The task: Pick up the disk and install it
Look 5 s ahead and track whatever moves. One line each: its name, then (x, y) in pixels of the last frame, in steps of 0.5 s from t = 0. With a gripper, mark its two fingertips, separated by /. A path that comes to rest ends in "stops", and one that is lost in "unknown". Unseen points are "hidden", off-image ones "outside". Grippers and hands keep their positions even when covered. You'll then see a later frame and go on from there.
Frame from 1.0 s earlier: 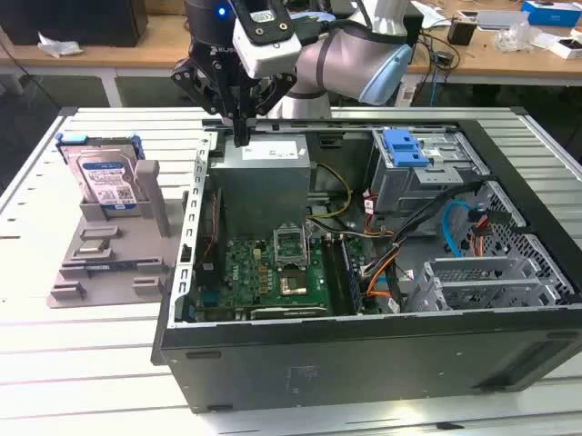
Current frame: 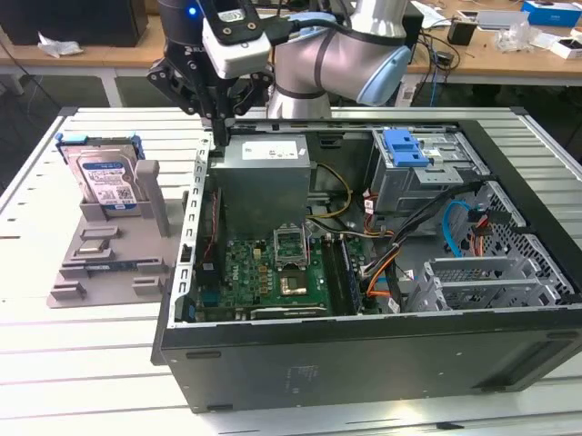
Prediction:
black two-finger gripper: (218, 145)/(225, 145) (204, 146)/(211, 145) (191, 146)/(197, 145) (177, 146)/(183, 145) (163, 146)/(169, 145) (149, 146)/(155, 145) (135, 146)/(141, 145) (121, 146)/(127, 145) (106, 146)/(112, 145) (91, 146)/(97, 144) (76, 145)/(83, 144)

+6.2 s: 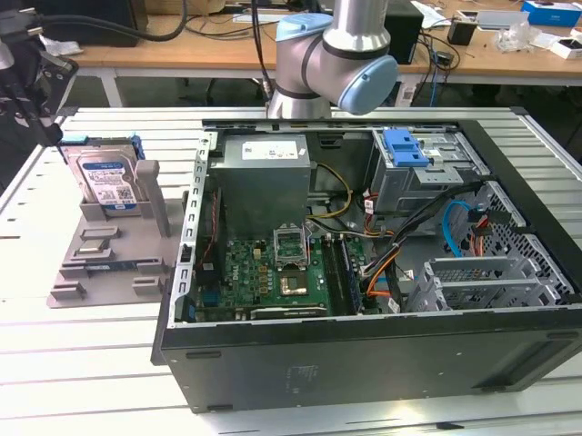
black two-finger gripper: (48, 145)/(55, 144) (43, 142)/(49, 140) (41, 137)/(48, 135) (39, 133)/(45, 131) stops

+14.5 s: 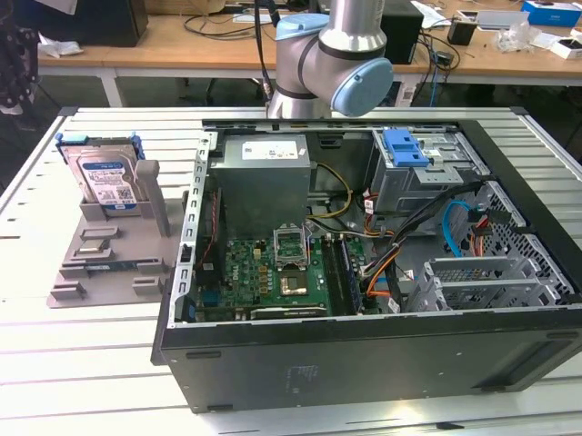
black two-finger gripper: (34, 133)/(37, 129) (32, 134)/(38, 128) (30, 135)/(38, 126) (29, 137)/(38, 125) (27, 138)/(38, 124) (27, 138)/(38, 123) (27, 138)/(39, 123) (27, 137)/(39, 122) (28, 136)/(41, 121) (36, 131)/(49, 115) (45, 125)/(56, 110)

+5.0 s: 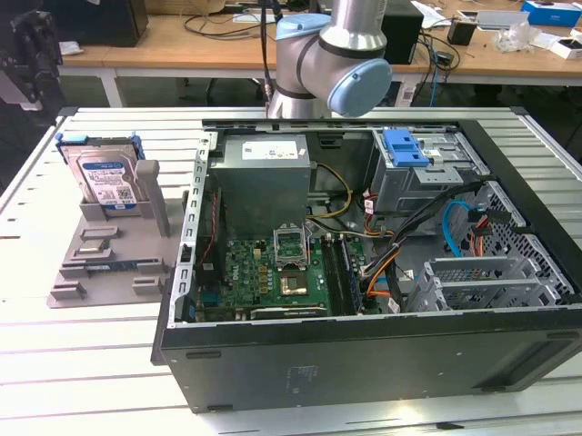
black two-finger gripper: (45, 125)/(56, 110) (47, 125)/(59, 110) (53, 124)/(64, 109) (62, 123)/(72, 107) (66, 129)/(76, 113) (69, 136)/(79, 120) (73, 143)/(83, 126) (78, 151)/(87, 133) (83, 159)/(90, 141) (86, 166)/(93, 147) (88, 171)/(96, 153)

